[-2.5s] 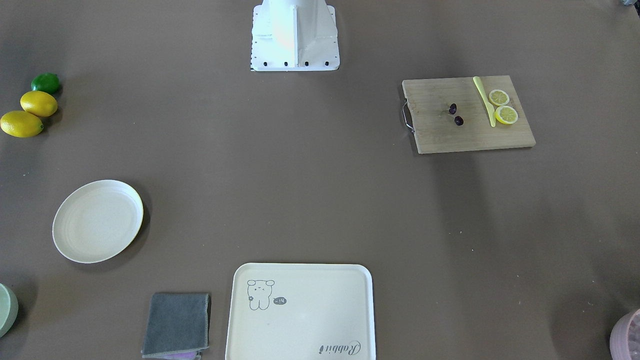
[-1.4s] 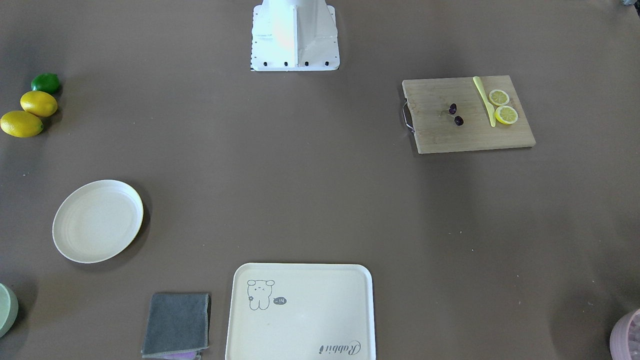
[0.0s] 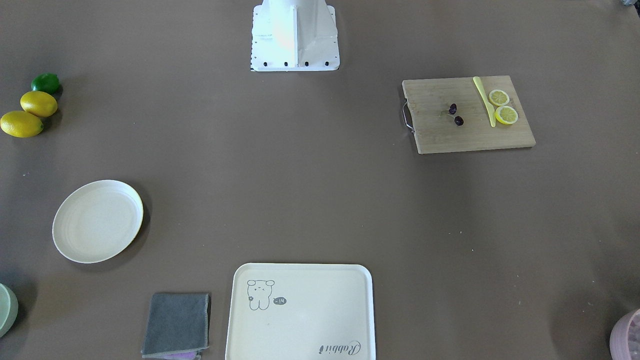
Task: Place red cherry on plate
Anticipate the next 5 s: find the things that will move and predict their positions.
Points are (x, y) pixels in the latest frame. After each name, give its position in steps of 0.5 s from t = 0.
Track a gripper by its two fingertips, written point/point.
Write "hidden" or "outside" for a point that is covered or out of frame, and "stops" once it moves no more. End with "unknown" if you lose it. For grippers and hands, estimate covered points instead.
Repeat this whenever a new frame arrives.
round white plate: (98, 221) (98, 221) (98, 221) (99, 221) (100, 221) (154, 209) (213, 195) (273, 181) (290, 175) (303, 169) (314, 164)
robot's right gripper: outside (24, 170)/outside (49, 183)/(23, 185) (64, 208)/(43, 208) (75, 214)/(59, 213) (76, 212)/(74, 212) (125, 197)/(124, 197) (230, 175)/(228, 175) (278, 151)/(277, 151) (287, 150)/(278, 149) (273, 155)/(239, 152)

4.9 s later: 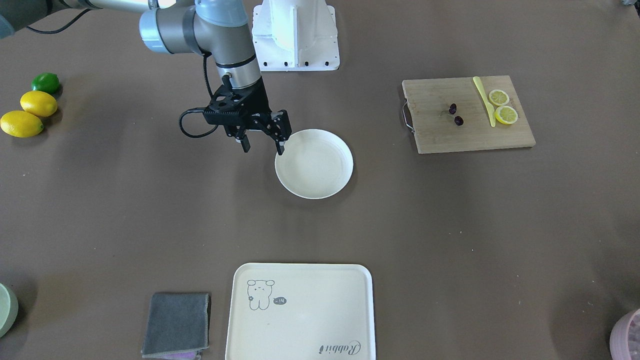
pair of dark red cherries: (455, 115) (455, 115) (455, 115) (455, 115) (455, 115) (455, 115) (455, 115) (455, 115) (446, 116) (411, 126) (369, 139)
robot's left gripper: outside (616, 122)/(579, 111) (532, 129)/(498, 125) (486, 128)/(455, 126) (474, 123)/(453, 122) (471, 122)/(457, 122) (468, 121)/(456, 121) (465, 122)/(458, 122) (454, 121)/(450, 120) (411, 131)/(407, 131) (355, 151)/(350, 151)
robot's right gripper: (280, 154)/(248, 151) (209, 162)/(170, 161) (111, 167)/(67, 168) (36, 163)/outside (29, 163)/outside (29, 163)/outside (28, 163)/outside (28, 163)/outside (27, 163)/outside (15, 163)/outside (0, 158)/outside

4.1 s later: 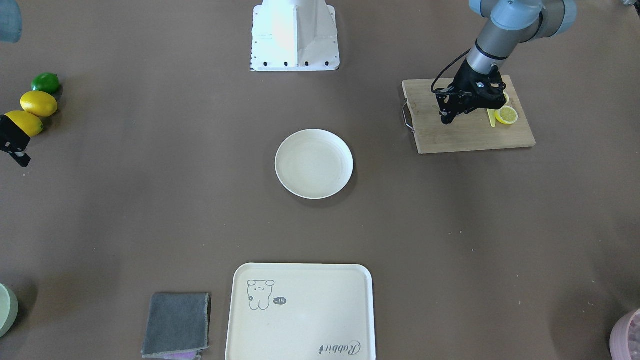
pair of dark red cherries: (444, 116) (402, 129) (361, 142) (328, 154) (323, 163) stops
robot's left gripper: (448, 121)/(444, 121) (399, 136)/(394, 135) (349, 153)/(345, 153) (337, 152)/(322, 151) (363, 147)/(327, 146) (470, 149)/(426, 149) (639, 139)/(584, 134) outside outside outside outside
robot's right gripper: (26, 163)/outside (12, 162)/outside outside outside outside outside outside stops

